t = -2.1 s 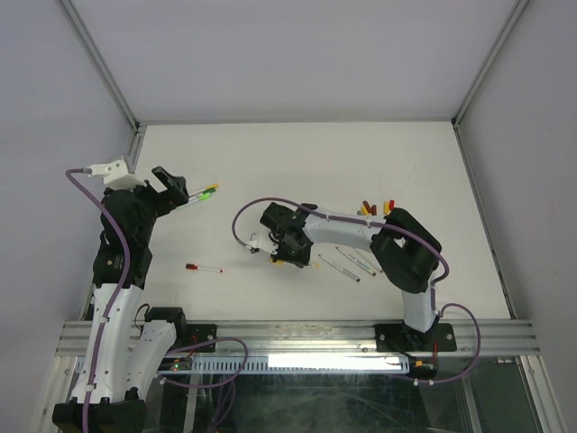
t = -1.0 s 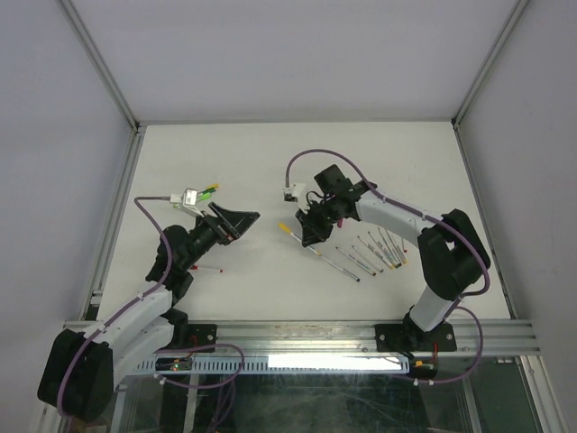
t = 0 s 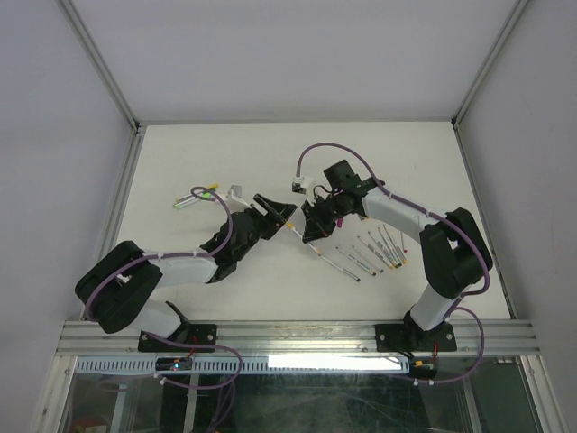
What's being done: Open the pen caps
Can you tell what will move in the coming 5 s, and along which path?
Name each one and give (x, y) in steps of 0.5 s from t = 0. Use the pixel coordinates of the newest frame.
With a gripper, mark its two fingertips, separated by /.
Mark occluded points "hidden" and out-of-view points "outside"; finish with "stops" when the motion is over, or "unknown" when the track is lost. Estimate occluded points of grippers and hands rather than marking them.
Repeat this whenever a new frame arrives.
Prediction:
white pen with yellow end: (305, 240) (306, 238) (311, 229) (310, 227) (319, 259) (320, 271) stops
yellow pen cap: (287, 222) (289, 221) (296, 213) (286, 198) (236, 165) (230, 208) (232, 212) (232, 215) (240, 221) (251, 228) hidden
robot's left gripper: (284, 217)/(294, 206) (292, 217)/(293, 215) (301, 202)/(303, 202) (282, 177)/(284, 177) (236, 158)/(237, 157) (229, 197)/(229, 196) (231, 203)/(232, 202) (232, 206)/(233, 205) (236, 209)/(236, 208) (246, 219)/(247, 218) (288, 228)/(290, 228)
robot's right gripper: (304, 240)/(304, 240) (305, 240)/(305, 240) (303, 238)/(305, 232) (302, 237)/(302, 236) (318, 274)/(318, 273) (326, 280)/(327, 279) (326, 278)/(329, 274) (326, 278)/(329, 273) (326, 276)/(329, 271) (323, 267)/(328, 260) (321, 209)/(337, 189)

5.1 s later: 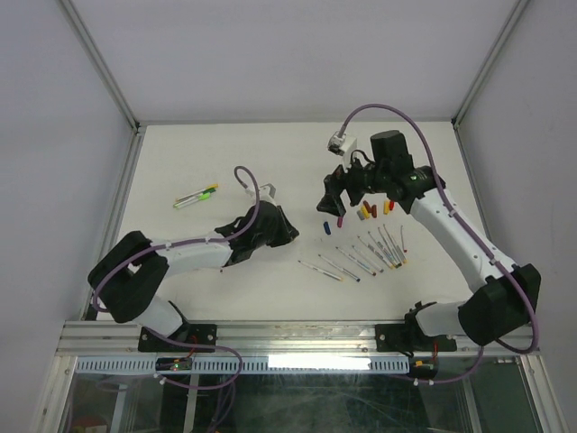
white pen with red end: (207, 269) (207, 269) (207, 269) (207, 269) (207, 269) (207, 269) (207, 269) (207, 269) (207, 269) (217, 264) (227, 259)
red pen cap: hidden (191, 266) hidden hidden hidden hidden hidden hidden hidden hidden (222, 244)
robot's left gripper: (294, 233)/(296, 232) (310, 232)/(312, 232) (306, 230)/(312, 230) (298, 223)/(307, 222) (249, 237)/(274, 233) (216, 245)/(241, 229) (205, 270)/(226, 248) (195, 278)/(214, 257) (186, 273)/(196, 259) (188, 266)/(191, 262) (205, 254)/(206, 253)
robot's right gripper: (319, 207)/(333, 187) (326, 218)/(336, 204) (327, 216)/(338, 202) (329, 215)/(338, 201) (329, 216)/(338, 202) (329, 217)/(338, 203) (329, 217)/(338, 203) (329, 217)/(338, 203) (329, 217)/(338, 203) (329, 217)/(338, 203) (325, 224)/(332, 211)

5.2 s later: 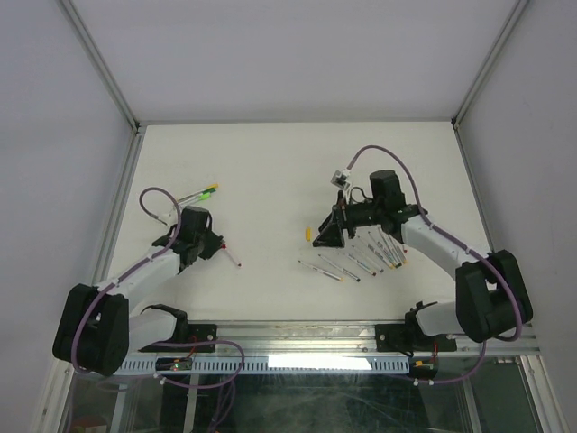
white pen with red end: (232, 256) (263, 253) (281, 252) (287, 249) (294, 242) (302, 236) (313, 232) (316, 230) (316, 230) (314, 229) (307, 238)
red pen cap: (222, 244) (255, 239) (274, 236) (279, 234) (284, 227) (290, 221) (300, 217) (304, 216) (305, 215) (302, 214) (266, 164)
robot's left gripper: (221, 244)/(222, 243) (263, 236)/(264, 235) (274, 234)/(274, 234) (278, 232)/(278, 231) (280, 231)/(283, 228) (261, 223)/(275, 217) (269, 215)/(279, 224) (295, 210)/(300, 218) (306, 212)/(309, 216) (309, 210)/(309, 210) (267, 155)/(267, 156)
robot's right gripper: (313, 243)/(318, 230) (288, 254)/(296, 246) (283, 248)/(292, 245) (280, 252)/(288, 249) (285, 250)/(285, 250) (292, 240)/(292, 240) (307, 236)/(307, 236) (311, 234)/(310, 234) (311, 234)/(311, 234) (310, 234)/(310, 234) (302, 242)/(302, 242)

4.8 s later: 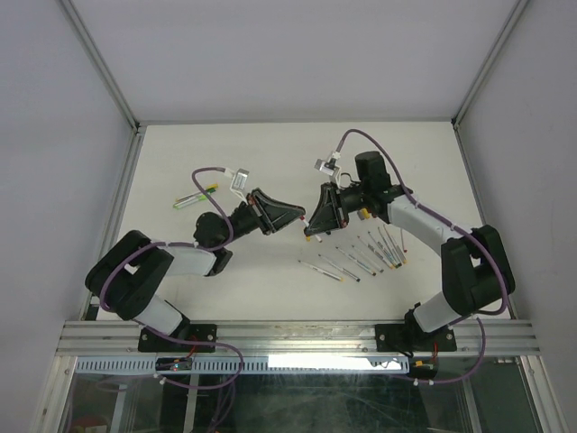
white pen with red end: (312, 229) (306, 254) (306, 279) (307, 272) stops
red pen cap: (300, 214) (247, 172) (226, 199) (241, 220) (262, 233) (278, 238) (291, 238) stops
robot's left gripper: (302, 206)/(302, 206) (243, 148)/(243, 149) (224, 193)/(225, 193) (235, 212)/(236, 211) (261, 232)/(262, 231) (280, 234)/(282, 233) (290, 239)/(293, 237) (284, 238)/(292, 235) (253, 209)/(282, 208) (199, 190)/(228, 183) (176, 190)/(199, 176)
robot's right gripper: (305, 234)/(305, 233) (295, 254)/(295, 254) (305, 283)/(305, 283) (306, 273)/(309, 270) (304, 274)/(308, 268) (308, 267)/(315, 258) (321, 249)/(327, 239) (325, 244)/(331, 235) stops

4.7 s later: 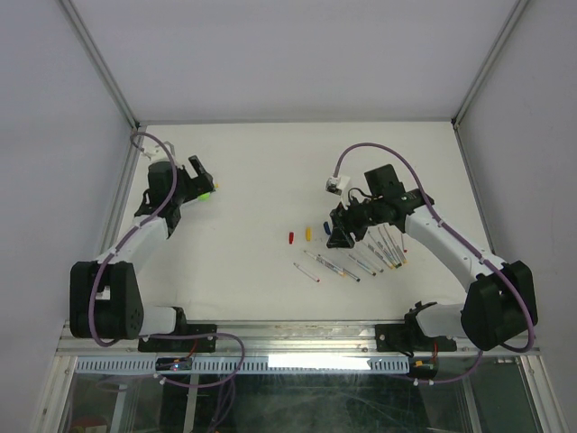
white pen with yellow end: hidden (194, 194) (194, 194) (194, 195) (197, 203) (203, 209) (204, 210) (195, 210) (194, 206) (196, 200) (231, 202)
yellow pen cap: (213, 186) (213, 186) (213, 186) (212, 186) (211, 189) (210, 192) (209, 192) (193, 192) hidden hidden (240, 180)
pen with dark green cap: (195, 198) (195, 198) (195, 198) (195, 199) (200, 205) (207, 209) (208, 210) (208, 210) (208, 210) (208, 210) hidden
pen with light green cap: (194, 201) (194, 201) (194, 201) (194, 202) (199, 208) (210, 213) (212, 214) (212, 214) (212, 214) (212, 214) hidden
robot's left gripper: (184, 187)/(210, 177) (176, 187)/(198, 172) (185, 183)/(195, 176) (187, 191)/(197, 185) (191, 203)/(201, 196) (201, 212)/(208, 207) (201, 212)/(205, 210) (191, 214)/(194, 212) (190, 215)/(194, 213) (192, 213)/(193, 212) (225, 197)/(226, 196)
robot's right gripper: (328, 245)/(333, 234) (328, 245)/(333, 235) (328, 246)/(333, 236) (328, 246)/(333, 236) (328, 246)/(333, 236) (328, 246)/(333, 236) (328, 247)/(333, 236) (327, 247)/(333, 236) (327, 247)/(333, 236) (325, 249)/(329, 238) (306, 224)/(307, 209)

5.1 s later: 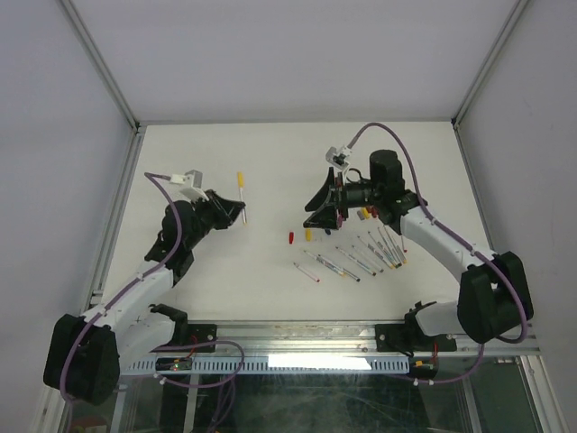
white pen with yellow end: (243, 203) (290, 218) (307, 218) (313, 216) (312, 217) (317, 222) (318, 224) (318, 223) (316, 220) (304, 216) (289, 248)
yellow pen cap: (240, 180) (290, 192) (307, 192) (312, 190) (308, 192) (308, 198) (308, 201) (308, 200) (300, 193) (255, 161) (217, 163)
robot's left gripper: (241, 203)/(242, 202) (293, 219)/(294, 220) (308, 215)/(309, 215) (312, 216)/(312, 216) (300, 219)/(313, 228) (291, 186)/(309, 191) (307, 198)/(318, 197) (314, 199)/(315, 199) (310, 192)/(311, 192) (252, 153)/(254, 152) (215, 157)/(216, 156)
robot's right gripper: (303, 224)/(305, 209) (307, 218)/(308, 205) (307, 209)/(308, 203) (306, 209)/(307, 208) (306, 209)/(306, 209) (310, 220)/(310, 219) (312, 222)/(312, 222) (312, 221)/(312, 221) (310, 226)/(311, 221) (298, 225)/(299, 225) (289, 259)/(289, 259)

